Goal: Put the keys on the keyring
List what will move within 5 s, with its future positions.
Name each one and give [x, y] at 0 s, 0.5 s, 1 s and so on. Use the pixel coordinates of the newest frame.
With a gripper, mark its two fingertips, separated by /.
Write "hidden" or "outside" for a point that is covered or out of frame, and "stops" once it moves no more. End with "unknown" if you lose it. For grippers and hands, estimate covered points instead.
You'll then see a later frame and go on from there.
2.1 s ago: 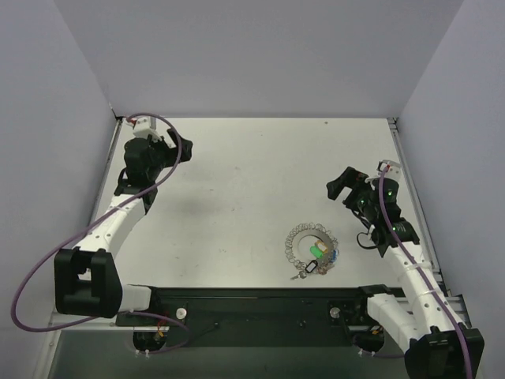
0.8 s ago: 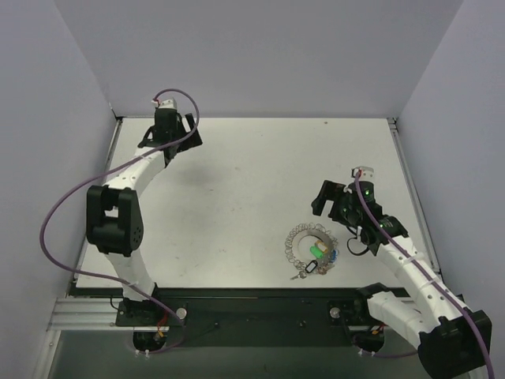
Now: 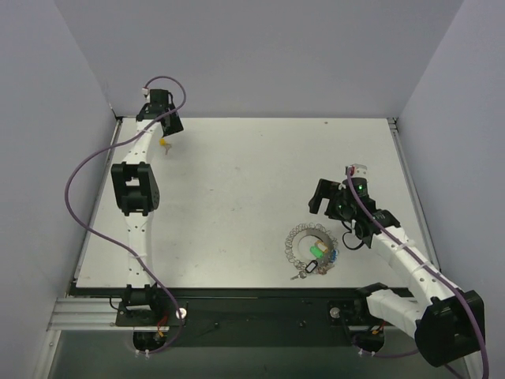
key with yellow tag: [164, 145] [164, 145] [165, 145] [179, 158] [201, 183] [216, 202] [216, 205] [216, 205] [216, 205] [216, 205] hidden
robot's left gripper: [159, 138]/[176, 132] [161, 147]/[176, 141] [161, 147]/[166, 146] [167, 152]/[167, 152] [197, 181]/[197, 181] [211, 203]/[211, 203] [209, 192]/[224, 192] [231, 192]/[244, 192] [243, 197]/[254, 198] [242, 207]/[254, 208] [250, 225]/[263, 229]
robot's right gripper: [310, 203]/[337, 209] [308, 203]/[336, 209] [308, 204]/[336, 209] [309, 202]/[336, 207] [311, 206]/[339, 210] [315, 218]/[343, 224] [314, 223]/[342, 229] [316, 222]/[344, 229] [319, 216]/[345, 227] [314, 216]/[338, 226] [302, 231]/[326, 235]

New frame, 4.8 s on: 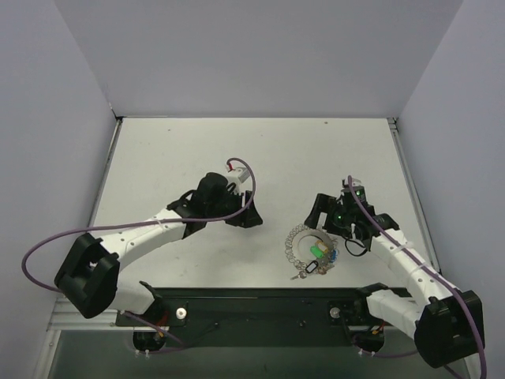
metal keyring disc with tagged keys: [312, 249] [312, 249] [303, 243] [286, 233] stops
robot's left gripper: [250, 218]/[262, 221] [242, 228]/[255, 230] [226, 213]/[240, 212] [220, 203]/[234, 203] [224, 208]/[237, 209] [242, 225]/[254, 226] [246, 231]/[257, 230] [252, 226]/[262, 225] [260, 229]/[264, 228] [268, 246]/[271, 247] [252, 227]/[263, 228]
robot's right gripper: [305, 223]/[330, 229] [291, 248]/[315, 248] [272, 242]/[295, 240] [249, 225]/[271, 224] [258, 206]/[281, 206] [301, 196]/[324, 203] [296, 209]/[317, 218] [293, 217]/[308, 224] [287, 211]/[299, 217] [274, 204]/[287, 208] [278, 198]/[292, 202]

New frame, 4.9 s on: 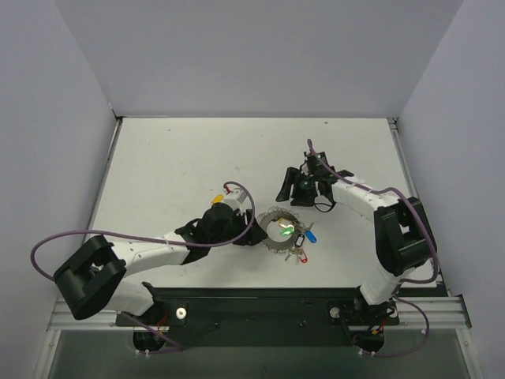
robot's left gripper: [256, 233]/[267, 235] [238, 219]/[249, 219] [237, 218]/[248, 219] [238, 220]/[249, 220] [239, 222]/[250, 223] [241, 222]/[251, 223] stops
robot's right gripper: [277, 200]/[291, 204] [273, 202]/[287, 203] [264, 206]/[278, 204] [261, 211]/[273, 208] [261, 212]/[273, 209] [261, 214]/[273, 211] [261, 219]/[272, 217] [258, 214]/[265, 212] [256, 211]/[267, 209] [258, 213]/[271, 210] [261, 214]/[267, 212]

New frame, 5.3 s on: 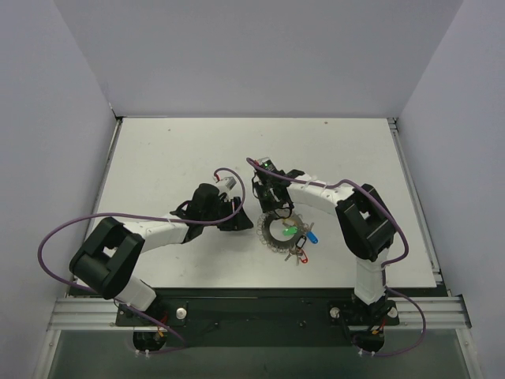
metal keyring disc with tagged keys: [284, 232] [285, 231] [285, 231] [285, 231] [285, 231] [285, 231] [285, 231] [283, 228] [273, 221] [258, 220] [255, 235]
robot's left gripper: [243, 224]/[253, 225] [243, 225]/[252, 226] [243, 227]/[252, 227] [243, 227]/[252, 227] [243, 228]/[253, 228] [243, 228]/[253, 228] [242, 228]/[252, 228] [240, 214]/[250, 216] [235, 200]/[245, 204] [237, 194]/[246, 203] [243, 197]/[251, 206]
robot's right gripper: [264, 211]/[269, 209] [271, 204]/[276, 202] [283, 195]/[298, 194] [282, 201]/[294, 200] [284, 205]/[292, 205] [286, 206]/[289, 206] [284, 207]/[287, 207] [280, 200]/[282, 200] [272, 202]/[275, 201] [260, 209]/[262, 207] [257, 216]/[258, 214]

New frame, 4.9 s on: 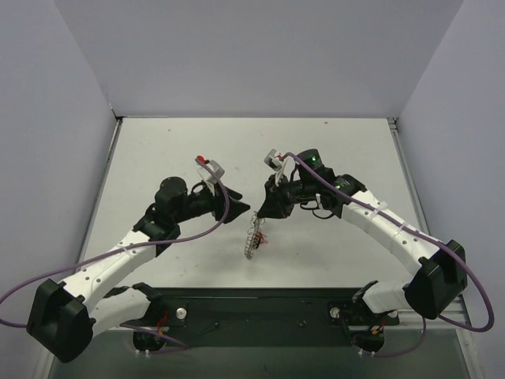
metal keyring disc with tagged keys: [255, 235] [255, 236] [255, 236] [257, 238] [257, 239] [256, 241] [256, 247] stops
robot's left gripper: [242, 196]/[250, 205] [247, 198]/[254, 208] [249, 203]/[255, 213] [251, 210]/[258, 221] [250, 212]/[256, 223] [252, 214]/[255, 228] [253, 226]/[253, 231] [255, 226]/[255, 231] [258, 223]/[258, 229] [260, 224]/[260, 228] [261, 226]/[261, 226]
robot's right gripper: [258, 215]/[259, 214] [257, 218]/[258, 216] [258, 218]/[259, 216] [259, 218]/[260, 216] [259, 219]/[260, 217] [258, 224]/[259, 221] [259, 227]/[260, 225] [260, 228]/[260, 225] [260, 228]/[260, 225] [260, 227]/[260, 225] [260, 226]/[261, 217]

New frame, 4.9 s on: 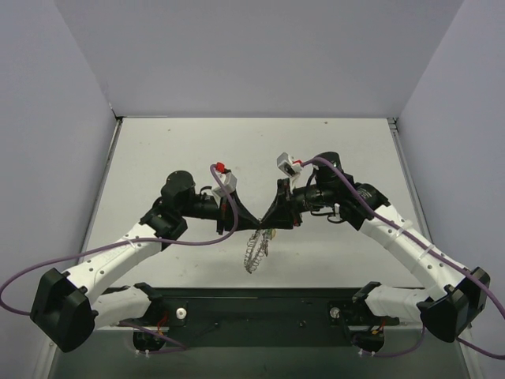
metal keyring disc with tagged keys: [258, 247] [258, 240] [256, 256] [253, 251] [252, 255] [254, 257] [253, 248] [248, 249] [255, 241] stops
robot's left gripper: [261, 225]/[261, 225] [257, 223]/[257, 223] [254, 235]/[254, 235] [254, 235]/[254, 235] [255, 235]/[255, 235] [252, 236]/[252, 236] [250, 234]/[250, 234] [250, 227]/[250, 227] stops
robot's right gripper: [260, 226]/[261, 222] [266, 214]/[277, 193] [265, 213]/[271, 200] [256, 218]/[257, 216] [254, 226]/[254, 224] [254, 229]/[254, 227] [264, 213]/[265, 210] [261, 230]/[263, 215] [258, 229]/[259, 219] [254, 227]/[256, 217] [254, 227]/[255, 221]

